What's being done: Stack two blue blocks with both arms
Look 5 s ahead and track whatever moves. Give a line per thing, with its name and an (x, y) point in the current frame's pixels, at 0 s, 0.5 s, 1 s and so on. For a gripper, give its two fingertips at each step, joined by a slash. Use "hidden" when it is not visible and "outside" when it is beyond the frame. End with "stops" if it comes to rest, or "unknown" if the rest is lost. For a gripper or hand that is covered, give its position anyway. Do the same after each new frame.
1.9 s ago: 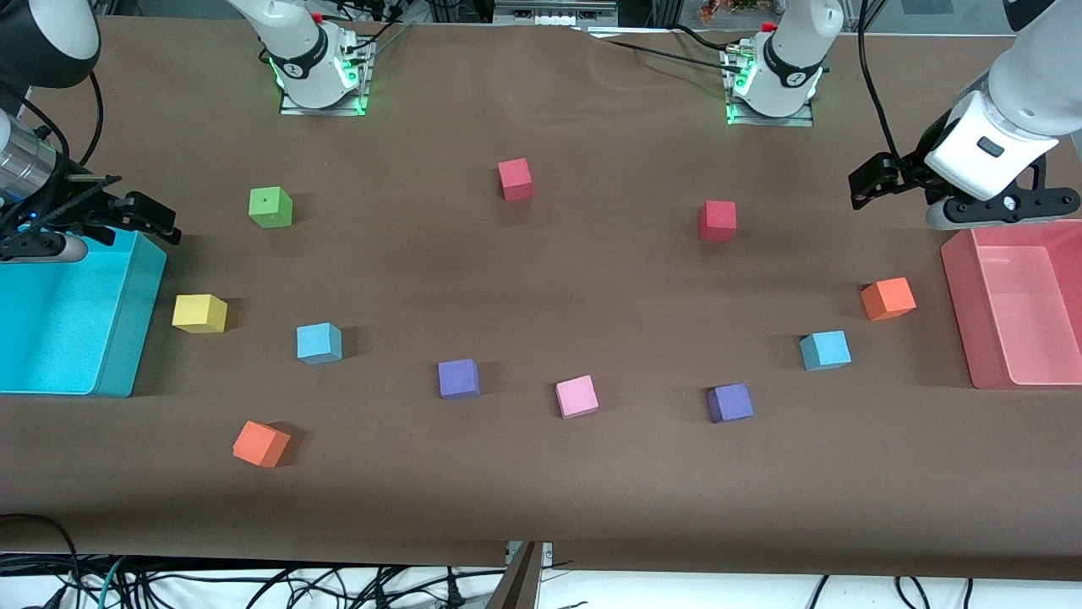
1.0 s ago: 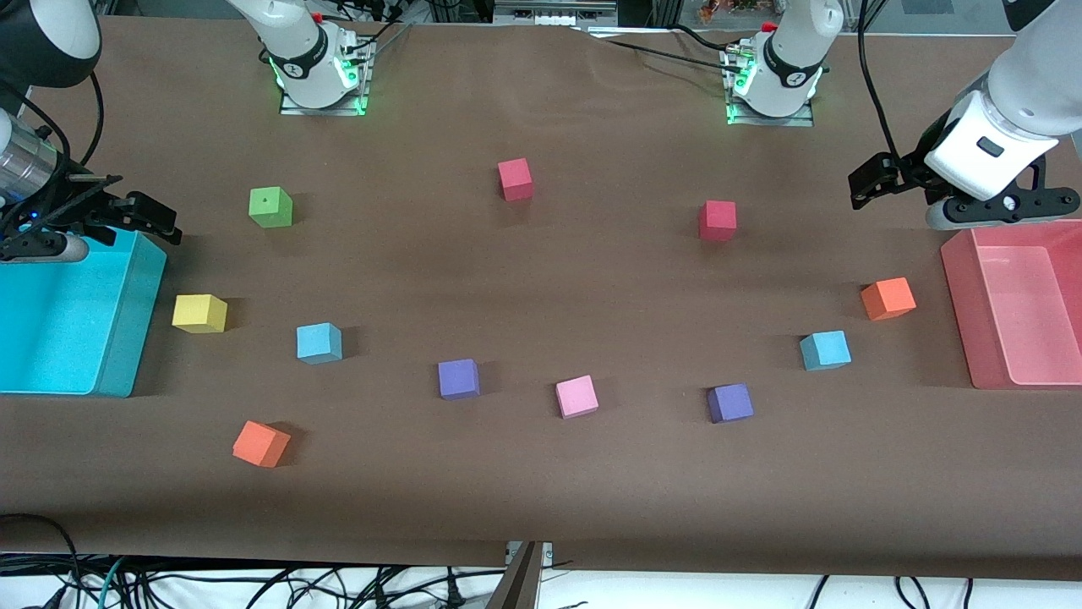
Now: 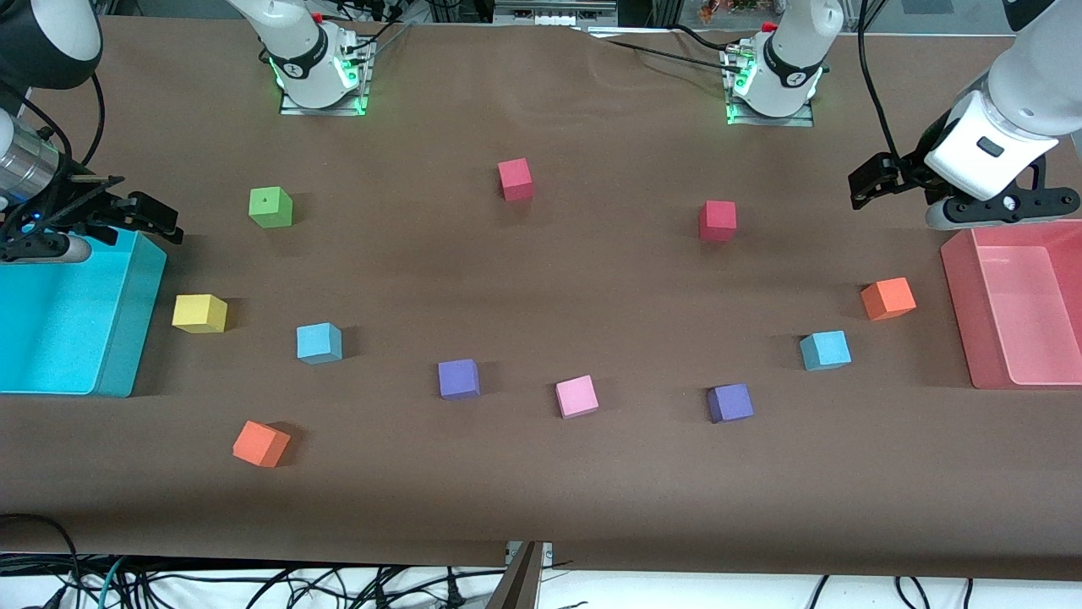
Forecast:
light blue block: (318, 342) (318, 342) (318, 342) (318, 342) (318, 342) (318, 342) (318, 342) (320, 342) (323, 342) (367, 335) (436, 323)
robot's right gripper: (117, 239)/(177, 238) (124, 242)/(184, 241) (130, 242)/(190, 241) (133, 243)/(192, 242) (187, 263)/(244, 256) (249, 320)/(298, 312) (284, 347)/(329, 340) (285, 346)/(330, 338) (303, 346)/(339, 339) (304, 347)/(332, 342) (332, 320)/(365, 319)

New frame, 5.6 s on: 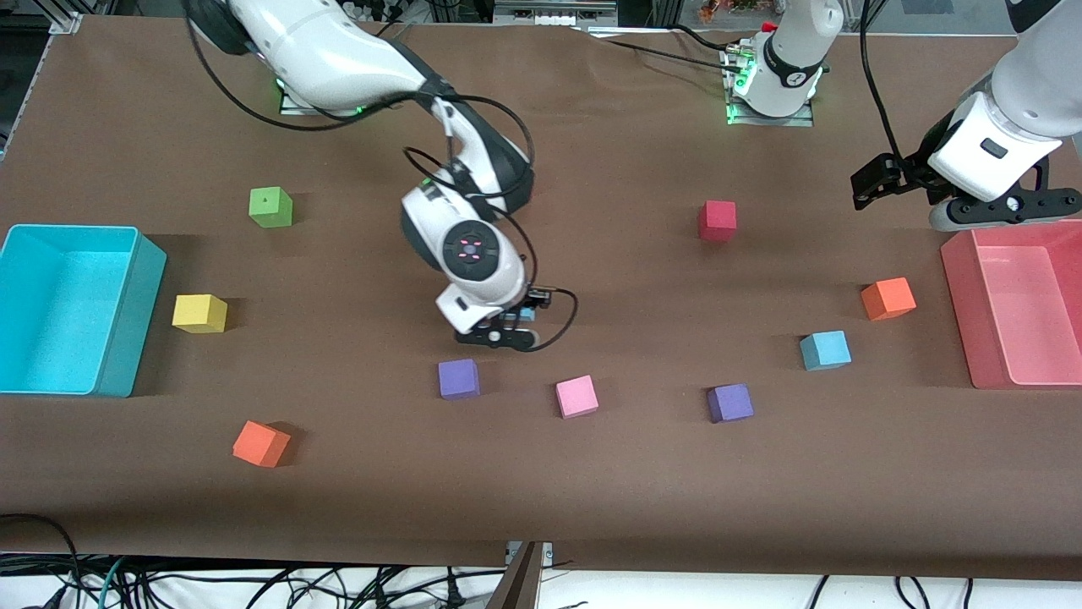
light blue block: (519, 310) hidden hidden (548, 311) stops
robot's left gripper: (858, 202)/(926, 197) (858, 202)/(926, 197) (858, 202)/(926, 197) (858, 202)/(926, 197) (858, 202)/(926, 197) (858, 203)/(926, 197) (874, 219)/(938, 210) (865, 237)/(925, 228) (843, 267)/(899, 258) (835, 276)/(889, 269) (821, 321)/(870, 317)
robot's right gripper: (497, 301)/(527, 303) (528, 309)/(556, 311) (523, 311)/(567, 312) (518, 302)/(566, 293) (499, 278)/(544, 256) (495, 287)/(530, 258) (494, 292)/(520, 255) (497, 296)/(519, 258) (502, 300)/(524, 262) (516, 300)/(536, 262) (523, 307)/(543, 268)

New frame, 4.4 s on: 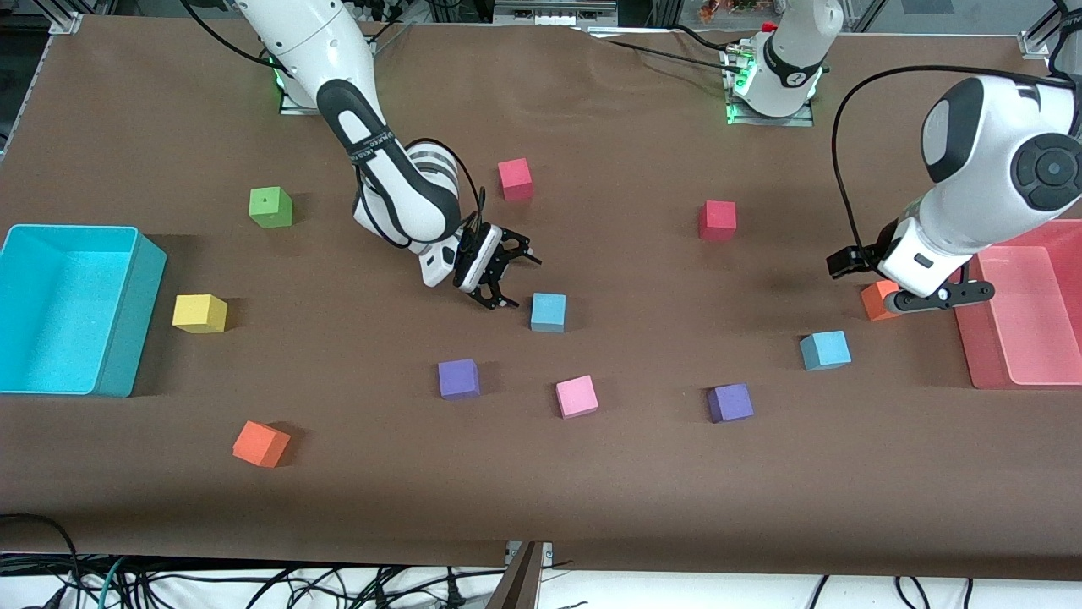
light blue block: (825, 350) (825, 350) (825, 350) (825, 350) (825, 350) (833, 347) (726, 306) (620, 266) (553, 290) (545, 297) (544, 298)
robot's left gripper: (835, 273)/(890, 265) (824, 317)/(873, 313) (812, 336)/(858, 335) (805, 344)/(850, 343) (811, 345)/(842, 344) (824, 339)/(853, 338) (743, 282)/(775, 287) (607, 255)/(638, 258) (543, 277)/(573, 279) (538, 289)/(566, 291) (533, 288)/(561, 291)

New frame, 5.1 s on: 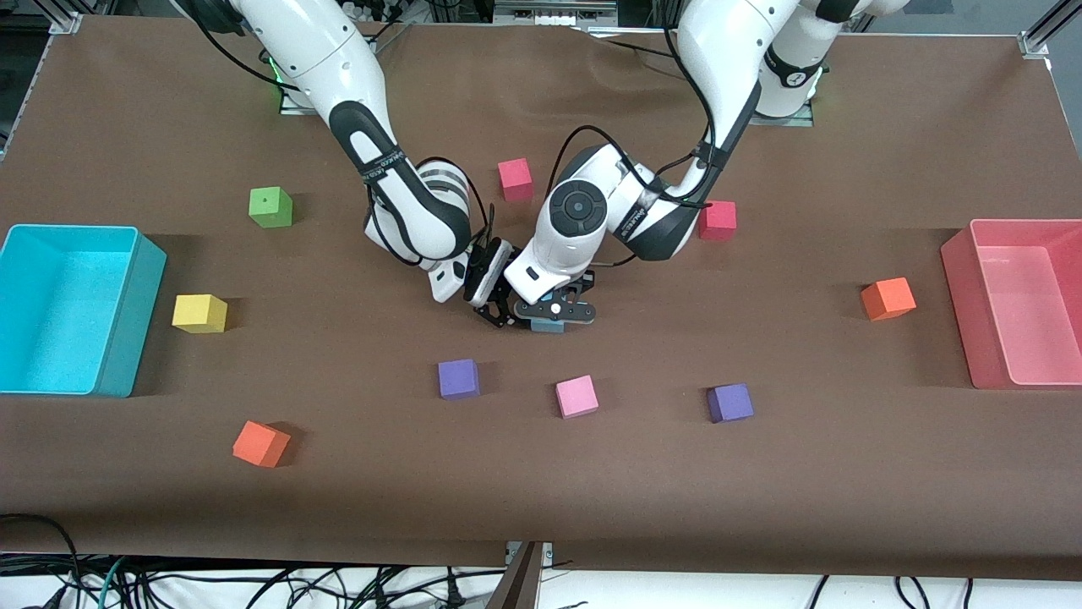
robot's left gripper: (533, 288)/(559, 291) (534, 290)/(560, 292) (527, 290)/(572, 294) (525, 293)/(573, 296) (543, 280)/(594, 282) (644, 276)/(699, 270) (790, 220)/(854, 219) (850, 200)/(918, 201) stops
robot's right gripper: (523, 318)/(542, 279) (523, 318)/(542, 279) (523, 318)/(542, 279) (522, 317)/(541, 279) (505, 305)/(525, 267) (479, 288)/(504, 250) (477, 277)/(499, 237) (455, 258)/(468, 216) (402, 236)/(414, 195) (328, 220)/(357, 183) (233, 236)/(287, 216)

